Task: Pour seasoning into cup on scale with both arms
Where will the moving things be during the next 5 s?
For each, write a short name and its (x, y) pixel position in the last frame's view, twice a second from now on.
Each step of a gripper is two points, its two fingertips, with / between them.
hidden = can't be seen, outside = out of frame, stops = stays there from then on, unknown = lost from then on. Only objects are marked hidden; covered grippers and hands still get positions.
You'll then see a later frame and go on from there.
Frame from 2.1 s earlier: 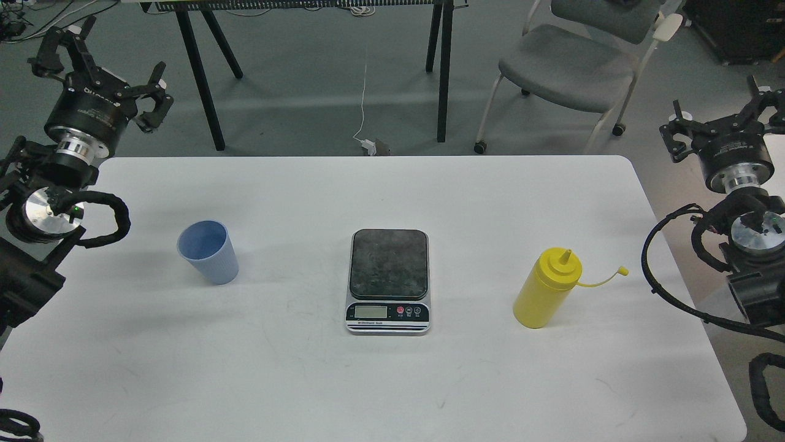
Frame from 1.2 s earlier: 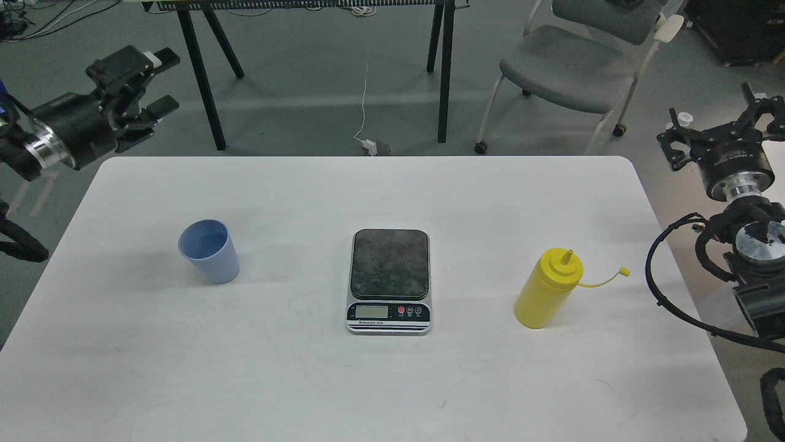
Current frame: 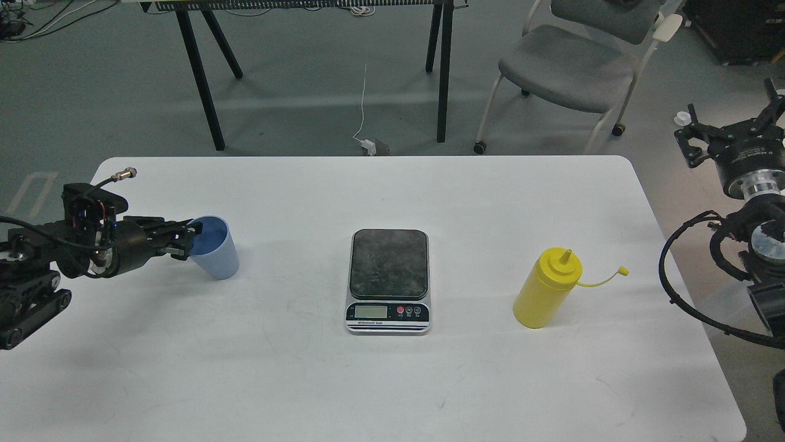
blue plastic cup: (212, 247) (265, 182) (419, 231) (408, 245) (397, 241) stops
yellow squeeze bottle: (547, 289) (547, 289) (547, 289) (547, 289) (547, 289) (547, 289) (547, 289) (547, 289) (551, 285) (559, 270) (567, 213)
robot's left gripper: (198, 229)/(196, 228) (258, 158)/(258, 158) (409, 202)/(408, 201) (402, 223)/(399, 220) (403, 221)/(375, 197) (380, 52)/(360, 91) outside outside outside outside outside
robot's right gripper: (765, 82)/(696, 104) outside/(724, 103) outside/(783, 111) outside/(784, 111) outside/(772, 120) outside/(724, 221) (641, 283)/(584, 301) (594, 303)/(541, 319) (576, 286)/(531, 299) (581, 267)/(544, 275) (599, 213)/(573, 219)

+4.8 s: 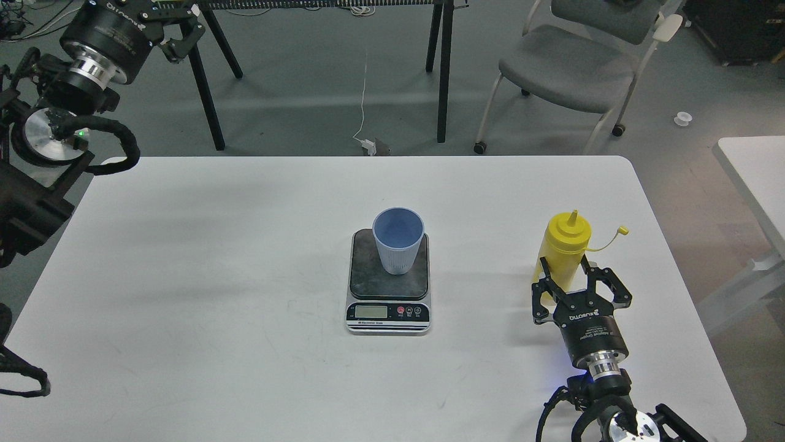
yellow squeeze bottle: (561, 255) (581, 120) (473, 91) (449, 116) (419, 132) (428, 118) (501, 78) (577, 111) (581, 195) (562, 242) (562, 261)
robot's right gripper: (578, 247)/(553, 252) (593, 110)/(567, 127) (469, 89)/(469, 104) (438, 135)/(451, 131) (402, 146)/(415, 141) (399, 157)/(412, 151) (499, 58)/(503, 71) (591, 93)/(570, 112) (599, 194)/(573, 201) (572, 245)/(548, 250) (581, 257)/(542, 266)

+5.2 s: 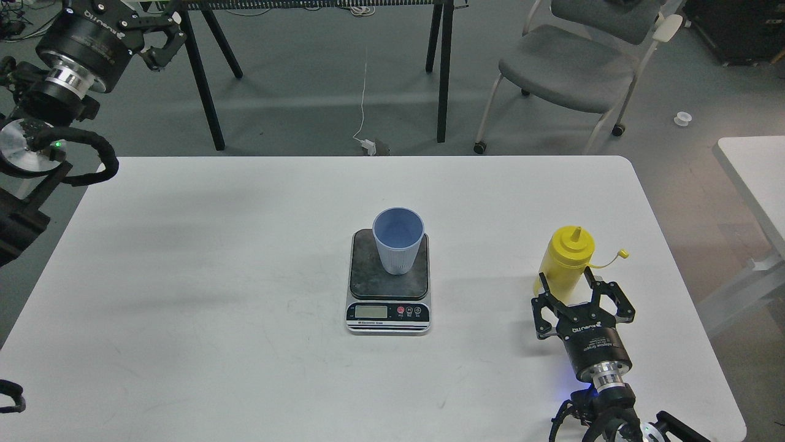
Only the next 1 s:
robot's right gripper: (589, 266)/(541, 276) (610, 298)/(555, 311) (766, 200)/(697, 229)

